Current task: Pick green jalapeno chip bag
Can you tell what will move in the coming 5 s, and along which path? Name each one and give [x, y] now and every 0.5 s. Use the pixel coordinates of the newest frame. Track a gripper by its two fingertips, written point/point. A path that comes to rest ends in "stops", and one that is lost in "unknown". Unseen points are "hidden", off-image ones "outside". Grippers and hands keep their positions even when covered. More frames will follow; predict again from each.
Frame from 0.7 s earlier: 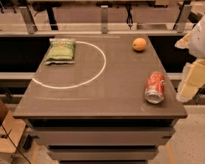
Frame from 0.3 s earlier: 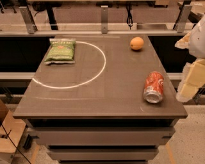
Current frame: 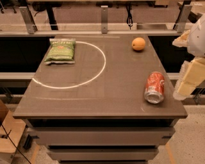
robot gripper: [177, 97]/[173, 43] [154, 89]/[149, 38] [147, 86]/[141, 37] [127, 81]/[128, 37] [112, 77]/[116, 37] [98, 73]/[106, 38] [85, 70]/[95, 38] [74, 68]/[87, 40] [64, 67]/[78, 41] [56, 67]/[72, 42] [53, 66]/[70, 44]

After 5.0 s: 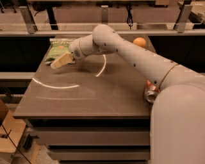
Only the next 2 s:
green jalapeno chip bag: [61, 51] [61, 50] [60, 49] [61, 44] [63, 32]
robot gripper: [53, 66]/[70, 44] [55, 61]/[67, 45] [58, 56]/[64, 47] [61, 47]/[64, 43] [63, 32]/[67, 28]

